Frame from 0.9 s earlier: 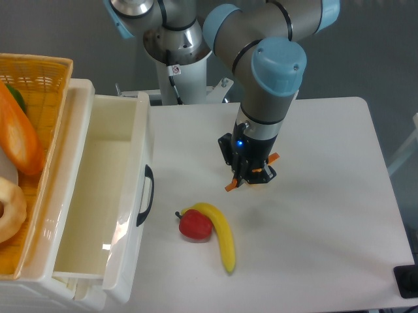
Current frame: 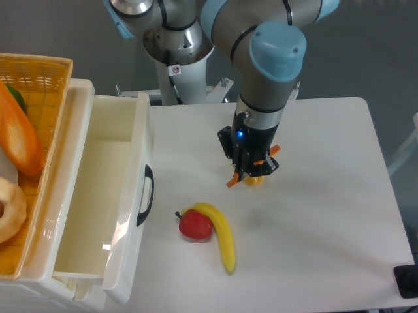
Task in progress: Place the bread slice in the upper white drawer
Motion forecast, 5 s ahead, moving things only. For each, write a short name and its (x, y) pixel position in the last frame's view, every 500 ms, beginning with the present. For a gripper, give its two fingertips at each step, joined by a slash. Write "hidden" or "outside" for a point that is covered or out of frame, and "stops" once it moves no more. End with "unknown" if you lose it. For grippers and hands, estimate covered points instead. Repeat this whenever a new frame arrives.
orange bread slice: (253, 166) (248, 141) (224, 122) (193, 109) (155, 104) (125, 114) (108, 132) (103, 147) (100, 162) (99, 175) (98, 179)
gripper: (241, 179)/(241, 179) (246, 152)/(246, 152) (230, 125)/(230, 125) (197, 106)/(197, 106) (160, 102)/(160, 102) (126, 114)/(126, 114) (109, 134)/(109, 134) (99, 155)/(99, 155) (102, 164)/(102, 164) (98, 178)/(98, 178) (98, 181)/(98, 181)

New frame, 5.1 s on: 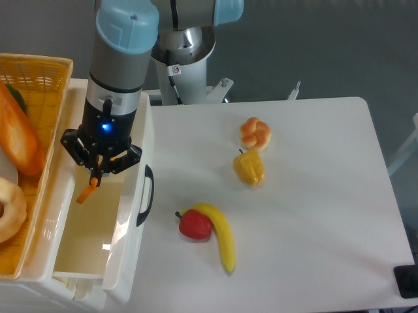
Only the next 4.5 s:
orange bread slice: (97, 180) (99, 186) (99, 190) (101, 191) (102, 191) (106, 204) (100, 207) stops
gripper: (96, 182)/(96, 182) (95, 190)/(95, 190) (96, 197)/(96, 197) (105, 198)/(86, 194) (108, 197)/(82, 191) (110, 191)/(82, 185) (127, 179)/(98, 174) (206, 174)/(167, 172) (241, 174)/(192, 170) (279, 182)/(234, 174)

